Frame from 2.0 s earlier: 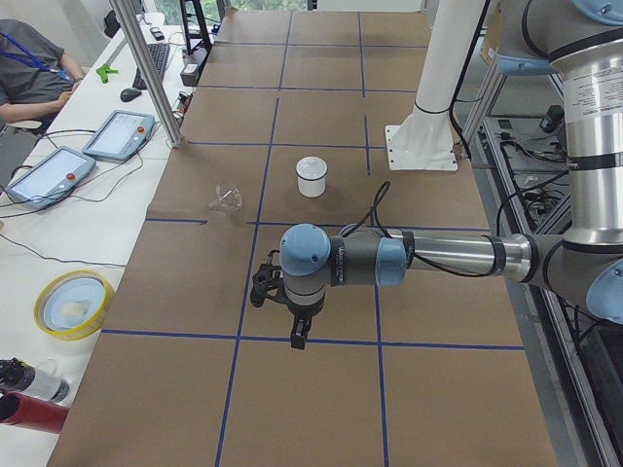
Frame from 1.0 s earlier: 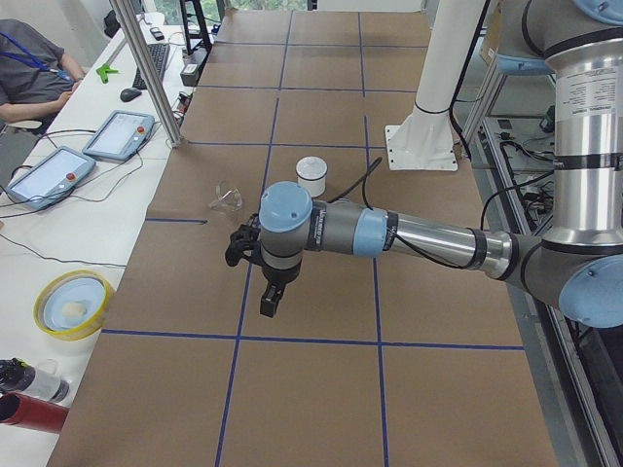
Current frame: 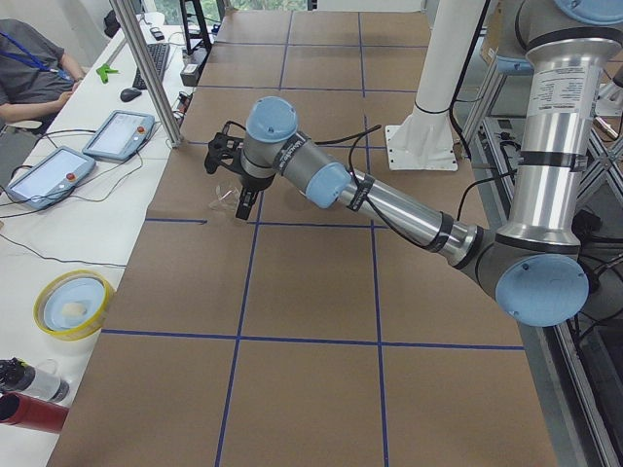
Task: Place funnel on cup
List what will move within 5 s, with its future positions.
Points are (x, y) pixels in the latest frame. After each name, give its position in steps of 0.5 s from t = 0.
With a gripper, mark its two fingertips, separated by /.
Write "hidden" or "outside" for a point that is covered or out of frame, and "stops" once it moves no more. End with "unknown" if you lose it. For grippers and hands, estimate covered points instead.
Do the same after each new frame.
white round lid: hidden hidden (311, 167) (311, 167) (311, 167) (311, 167) (311, 167) (311, 167) (313, 168) (319, 172) (326, 176)
black robot gripper: (240, 219)/(244, 214) (267, 193)/(270, 188) (292, 167)/(294, 162) (303, 167)/(305, 162) (313, 167)/(315, 162) (314, 168)/(316, 163) (313, 167)/(315, 163) (312, 166)/(314, 162) (313, 166)/(315, 163) (320, 170)/(322, 167) (327, 174)/(329, 171)

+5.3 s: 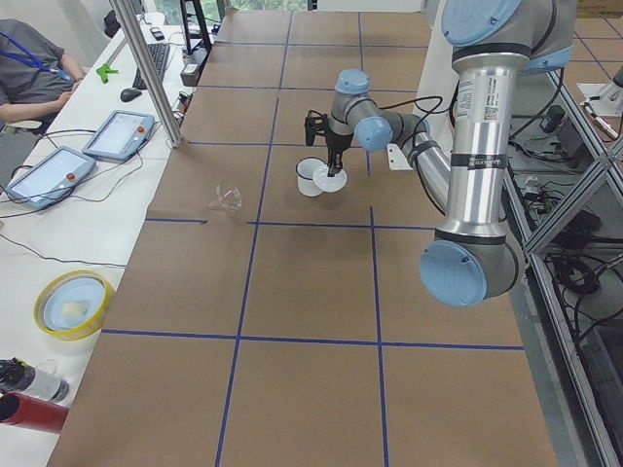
white round lid: (330, 179) (333, 193) (335, 206) (337, 214) stops
black robot gripper: (331, 177)/(333, 173) (334, 191)/(336, 187) (336, 205)/(338, 201) (334, 209)/(336, 205) (326, 203)/(329, 199) (314, 198)/(317, 193) (286, 194)/(290, 189) (259, 190)/(262, 186) (239, 187)/(243, 183) (229, 185)/(233, 182) (219, 183)/(222, 181)

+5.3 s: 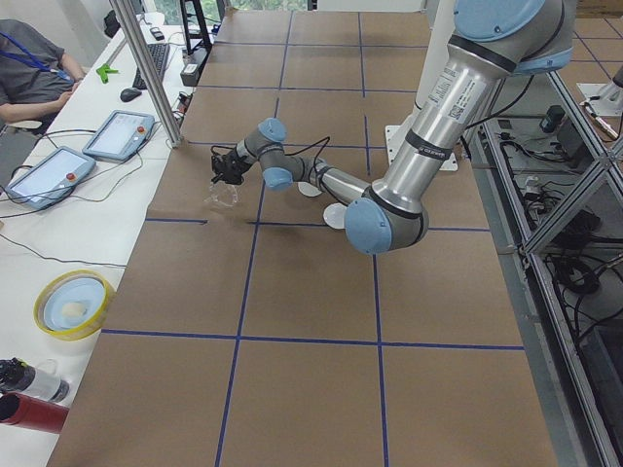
clear funnel: (223, 196) (244, 154) (267, 124) (289, 124) (296, 136) (304, 147) (311, 158) (311, 164) stops
black robot gripper: (213, 182)/(216, 180) (233, 140)/(236, 138) (255, 110)/(258, 108) (277, 109)/(280, 107) (287, 122)/(290, 120) (296, 135)/(299, 133) (305, 147)/(308, 145) (307, 153)/(310, 150) (308, 154)/(310, 151) (313, 155)/(316, 151) (296, 160)/(299, 156)

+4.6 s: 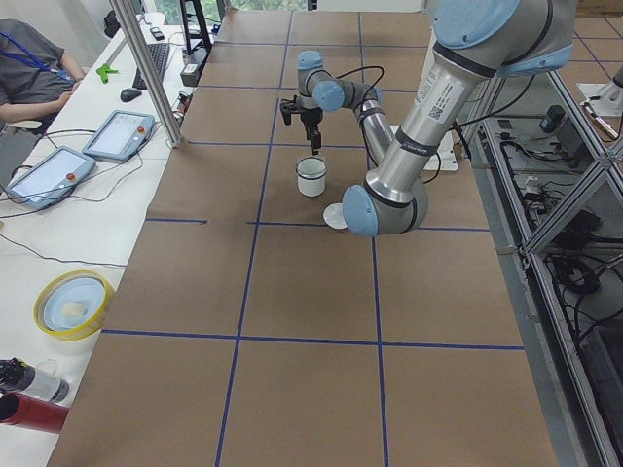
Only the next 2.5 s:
black robot gripper: (314, 156)/(317, 151) (291, 161)/(294, 157) (271, 198)/(274, 193) (260, 297)/(264, 292) (265, 346)/(269, 340) (278, 367)/(281, 360)

